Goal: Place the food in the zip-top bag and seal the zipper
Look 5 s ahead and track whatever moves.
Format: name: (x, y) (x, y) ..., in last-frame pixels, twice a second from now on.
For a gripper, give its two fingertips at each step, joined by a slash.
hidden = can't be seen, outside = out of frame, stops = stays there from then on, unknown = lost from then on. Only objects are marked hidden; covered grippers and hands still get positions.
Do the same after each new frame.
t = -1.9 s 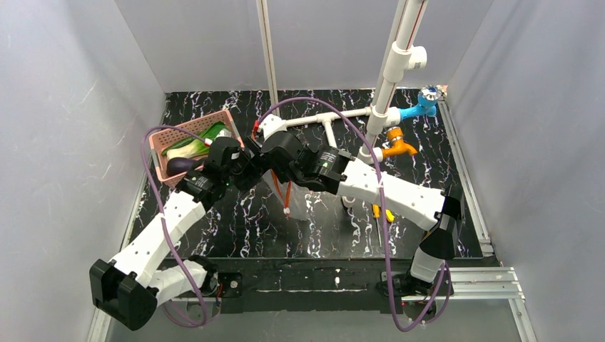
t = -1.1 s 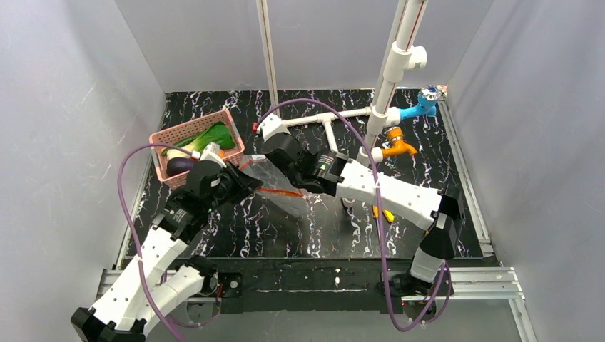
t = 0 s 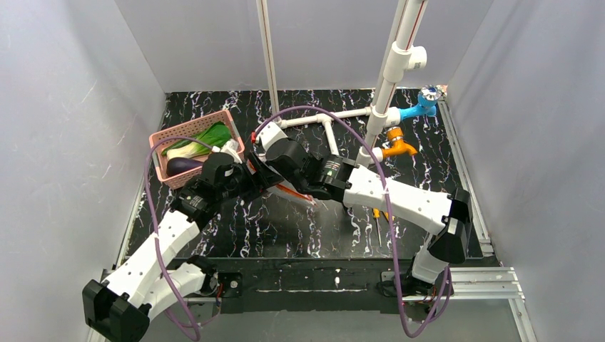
robot's left gripper: (269, 188)/(282, 180) (273, 190)/(286, 183) (272, 196)/(274, 195) (269, 198)/(269, 198) (270, 195)/(278, 191) (265, 185)/(278, 180) (223, 177)/(247, 172) (200, 159)/(224, 148) (206, 149)/(224, 143) (211, 163)/(227, 158) (211, 156)/(223, 152)
robot's right gripper: (288, 158)/(288, 158) (286, 162)/(286, 162) (292, 150)/(292, 150) (300, 150)/(300, 150) (300, 153)/(300, 153) stops

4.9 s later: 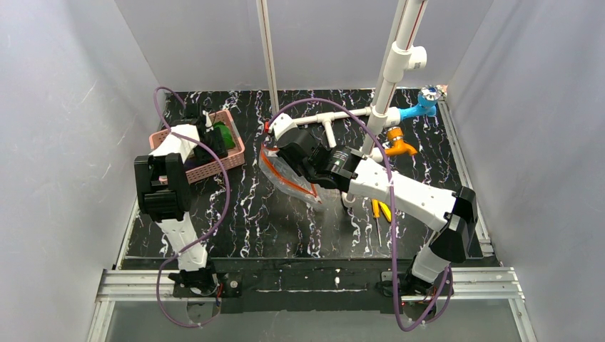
orange-red tomato: hidden hidden (236, 165) (254, 164) (269, 169) (281, 184) (293, 199) (294, 205) (297, 208) stops
robot's left gripper: (213, 162)/(225, 159) (207, 153)/(220, 148) (227, 170)/(236, 167) (261, 169)/(265, 168) (266, 179)/(272, 175) (266, 180)/(278, 173) (261, 180)/(275, 174) (236, 176)/(254, 173) (190, 194)/(216, 182) (189, 185)/(217, 171) (174, 176)/(192, 155)
robot's right gripper: (298, 154)/(298, 154) (296, 156)/(296, 156) (291, 156)/(291, 156) (286, 161)/(286, 161) (283, 164)/(283, 164) (281, 163)/(281, 163) (284, 165)/(284, 165) (289, 168)/(289, 168) stops

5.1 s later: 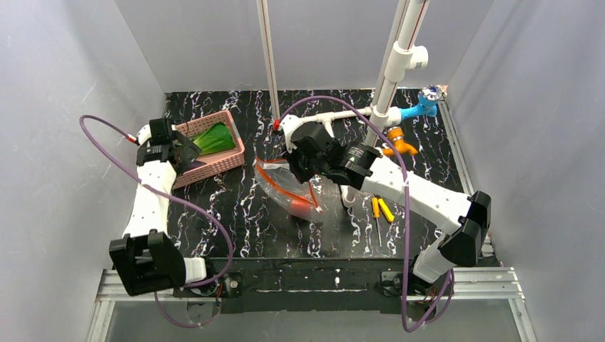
clear zip-top bag with orange zipper: (294, 191) (295, 192) (293, 190) (292, 190) (291, 189) (288, 188) (287, 186) (286, 186) stops
robot's left gripper: (175, 178)/(194, 158) (173, 170)/(190, 150) (173, 173)/(189, 155) (175, 172)/(190, 158) (177, 165)/(188, 156) (177, 164)/(189, 155) (181, 153)/(181, 153) (178, 148)/(178, 148) (179, 150)/(192, 142) (177, 160)/(191, 147) (175, 157)/(185, 147)

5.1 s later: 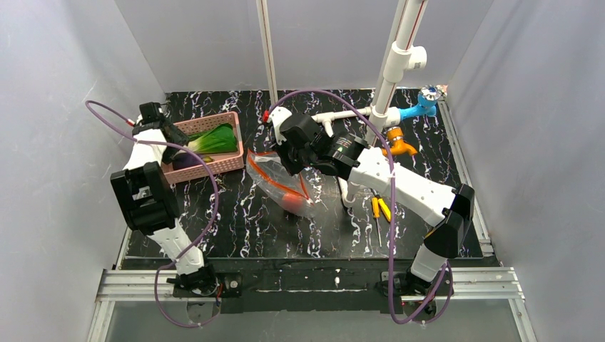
purple eggplant: (188, 161) (188, 161) (190, 161) (193, 161) (195, 160) (197, 159) (197, 154) (200, 143) (213, 148) (232, 156) (250, 164)
robot's left gripper: (176, 157)/(187, 146) (176, 159)/(187, 149) (181, 163)/(195, 154) (182, 166)/(196, 154) (183, 165)/(197, 152) (188, 165)/(201, 151) (186, 158)/(199, 145) (174, 136)/(190, 122) (196, 149)/(214, 147) (224, 152)/(241, 155) (240, 150)/(260, 155)
robot's right gripper: (283, 161)/(283, 161) (282, 161)/(282, 161) (283, 162)/(283, 162) (283, 163)/(283, 163) (282, 164)/(282, 164) (282, 164)/(282, 164) (283, 163)/(283, 163) (281, 159)/(281, 159) (277, 163)/(277, 163) (271, 170)/(271, 170) (269, 170)/(269, 170)

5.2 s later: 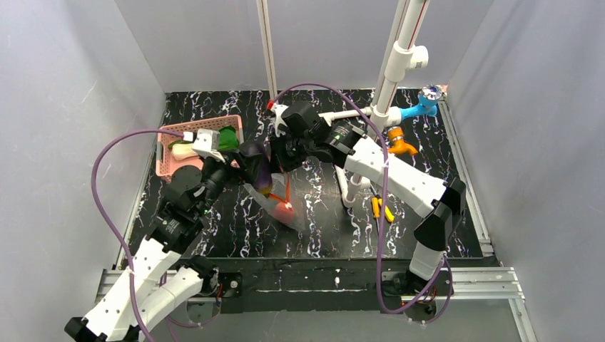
clear zip-top bag with orange zipper: (277, 194) (276, 194) (273, 194) (273, 191) (273, 188) (272, 187) (271, 186) (269, 187) (267, 187) (267, 181) (268, 186)
orange-red tomato: (285, 211) (289, 212) (283, 215) (283, 209) (284, 203) (282, 202) (280, 200) (279, 201) (277, 202) (278, 190) hidden
purple eggplant: (257, 167) (249, 165) (244, 160) (244, 162) (246, 165) (247, 167) (249, 169) (249, 170) (250, 172) (261, 185) (270, 196)
robot's left gripper: (240, 150)/(260, 155) (226, 155)/(245, 152) (219, 151)/(237, 144) (222, 156)/(241, 152) (230, 153)/(248, 150) (237, 150)/(256, 152) (239, 160)/(258, 164) (231, 155)/(251, 157) (223, 161)/(241, 153) (239, 167)/(257, 164) (242, 160)/(263, 163)
robot's right gripper: (269, 170)/(269, 170) (264, 169)/(264, 169) (264, 171)/(264, 171) (260, 166)/(260, 166) (257, 165)/(257, 165) (256, 168)/(256, 168) (264, 167)/(264, 167) (259, 157)/(259, 157) (254, 166)/(254, 166) (257, 162)/(257, 162) (254, 154)/(254, 154)

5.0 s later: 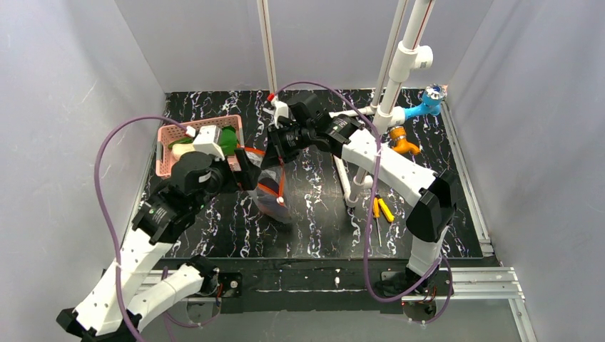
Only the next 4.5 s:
orange-red tomato: hidden hidden hidden hidden hidden (281, 210) (281, 210) hidden (279, 213) (266, 208)
robot's left gripper: (231, 169)/(259, 170) (231, 177)/(245, 174) (233, 175)/(255, 165) (234, 172)/(260, 160) (244, 169)/(258, 164) (254, 161)/(257, 160) (257, 163)/(265, 161) (255, 161)/(260, 160) (255, 159)/(255, 159) (253, 163)/(253, 163)
robot's right gripper: (261, 165)/(261, 165) (268, 172)/(268, 172) (271, 172)/(271, 172) (271, 171)/(271, 171) (272, 171)/(272, 171) (277, 169)/(277, 169) stops

